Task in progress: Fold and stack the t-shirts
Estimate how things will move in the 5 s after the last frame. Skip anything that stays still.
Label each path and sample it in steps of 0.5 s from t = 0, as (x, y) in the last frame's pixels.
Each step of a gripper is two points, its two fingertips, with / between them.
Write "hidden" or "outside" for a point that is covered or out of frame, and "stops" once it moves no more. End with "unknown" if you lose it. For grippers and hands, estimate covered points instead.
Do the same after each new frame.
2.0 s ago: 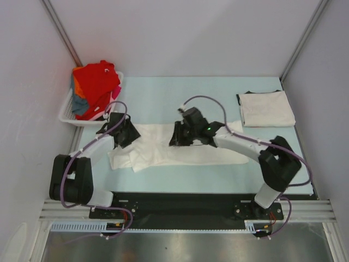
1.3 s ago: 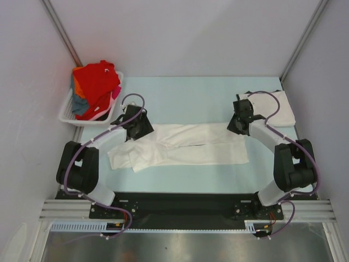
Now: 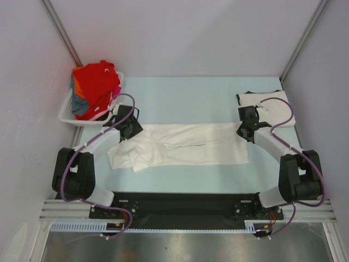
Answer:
white t-shirt: (177, 146) (177, 146) (176, 146) (176, 146) (176, 146) (176, 146) (176, 146) (177, 146) (186, 140) (202, 127) (202, 127)
robot's left gripper: (134, 133)/(140, 129) (134, 133)/(134, 133) (138, 129)/(138, 129) (145, 119)/(145, 119) (146, 118)/(146, 118) (136, 120)/(136, 120) (132, 128)/(132, 128) (127, 131)/(128, 131) (130, 132)/(131, 132) (138, 134)/(139, 132) (171, 151)/(180, 149)
robot's right gripper: (244, 134)/(244, 134) (229, 146)/(229, 146) (222, 154)/(222, 154) (194, 167)/(194, 167) (205, 163)/(209, 163) (175, 115)/(181, 116) (161, 111)/(166, 112) (157, 123)/(159, 123) (171, 110)/(171, 110) (214, 94)/(216, 97) (215, 98)/(220, 102)

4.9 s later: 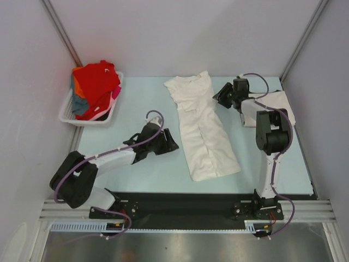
white t-shirt: (202, 127) (202, 127) (201, 129) (194, 136) (192, 137) (191, 138) (191, 138) (191, 138) (190, 134) (189, 131) (189, 131)
robot's left gripper: (169, 149)/(178, 146) (187, 169)/(195, 167) (186, 174)/(186, 174) (170, 180)/(170, 180) (158, 175)/(168, 171) (159, 138)/(168, 133) (164, 109)/(169, 105) (171, 99)/(173, 97) (170, 91)/(171, 91) (156, 104)/(163, 96) (151, 147)/(160, 142)
robot's right gripper: (214, 98)/(219, 102) (222, 107)/(228, 111) (220, 108)/(227, 112) (211, 102)/(217, 107) (208, 94)/(213, 99) (209, 89)/(213, 94) (210, 89)/(214, 92) (211, 89)/(213, 91) (210, 86)/(210, 86) (210, 93)/(215, 98) (203, 137)/(210, 140)

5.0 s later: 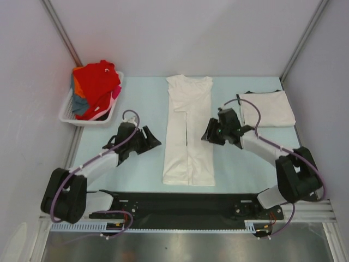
white t-shirt: (189, 131) (189, 131) (189, 131) (189, 131) (189, 131) (189, 131) (189, 126) (190, 120) (190, 115) (189, 113) (189, 110)
robot's left gripper: (151, 147)/(160, 143) (154, 172)/(163, 170) (159, 176)/(167, 174) (162, 178)/(165, 178) (164, 179)/(164, 179) (164, 179)/(164, 179) (165, 180)/(165, 180) (167, 163)/(167, 163) (167, 130)/(167, 130) (168, 121)/(168, 121) (168, 110)/(169, 110)
robot's right gripper: (203, 138)/(210, 140) (207, 176)/(213, 176) (206, 185)/(212, 186) (216, 179)/(221, 181) (212, 184)/(218, 185) (212, 183)/(218, 184) (212, 183)/(212, 183) (215, 160)/(215, 160) (217, 130)/(217, 130) (212, 120)/(212, 120) (213, 107)/(213, 108)

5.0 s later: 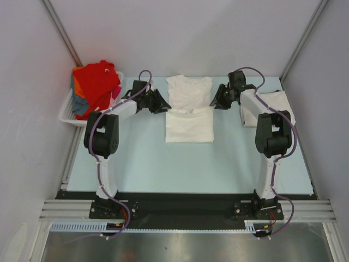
white t-shirt: (189, 110) (189, 110) (189, 110) (189, 110) (189, 110) (189, 110) (188, 114) (190, 119) (191, 113) (192, 112) (190, 107)
robot's left gripper: (167, 110)/(171, 108) (156, 131)/(166, 124) (159, 140)/(166, 135) (166, 139)/(170, 136) (164, 140)/(170, 136) (167, 141)/(168, 140) (165, 145)/(165, 145) (164, 145)/(164, 145) (164, 123)/(164, 123) (169, 104)/(169, 104) (166, 89)/(169, 86)
robot's right gripper: (211, 106)/(215, 108) (213, 123)/(221, 127) (209, 139)/(215, 142) (209, 140)/(210, 140) (209, 140)/(209, 140) (210, 140)/(210, 140) (210, 141)/(210, 141) (215, 140)/(215, 140) (217, 119)/(217, 119) (217, 100)/(217, 100) (211, 87)/(214, 90)

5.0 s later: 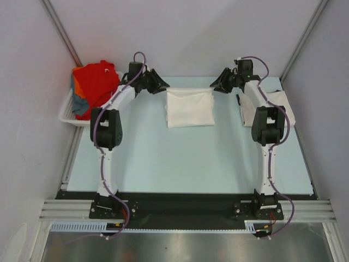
white t-shirt: (190, 107) (190, 109) (190, 109) (192, 108) (225, 102) (273, 102) (269, 106) (267, 106) (265, 107) stops
robot's left gripper: (166, 89)/(169, 86) (161, 103)/(170, 96) (167, 102)/(174, 97) (174, 97)/(174, 97) (210, 93)/(210, 93) (258, 94)/(258, 94) (248, 97)/(248, 97) (247, 91)/(247, 91) (234, 91)/(242, 85) (206, 88)/(217, 81) (181, 98)/(196, 95)
robot's right gripper: (211, 87)/(214, 90) (213, 97)/(221, 104) (206, 96)/(213, 101) (210, 99)/(210, 99) (246, 83)/(246, 83) (296, 84)/(296, 84) (290, 94)/(290, 94) (291, 93)/(291, 93) (286, 85)/(289, 90) (280, 86)/(290, 95) (262, 96)/(271, 101)

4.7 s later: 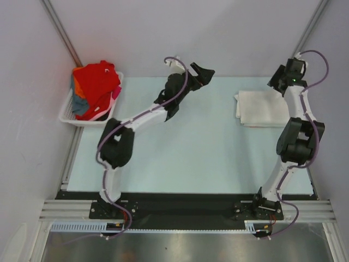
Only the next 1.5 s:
robot's left gripper: (202, 77)/(214, 71) (168, 114)/(184, 112) (137, 135)/(154, 134) (137, 149)/(154, 149)
robot's right gripper: (273, 84)/(283, 90) (245, 107)/(258, 112) (227, 136)/(244, 139) (226, 147)/(241, 151)

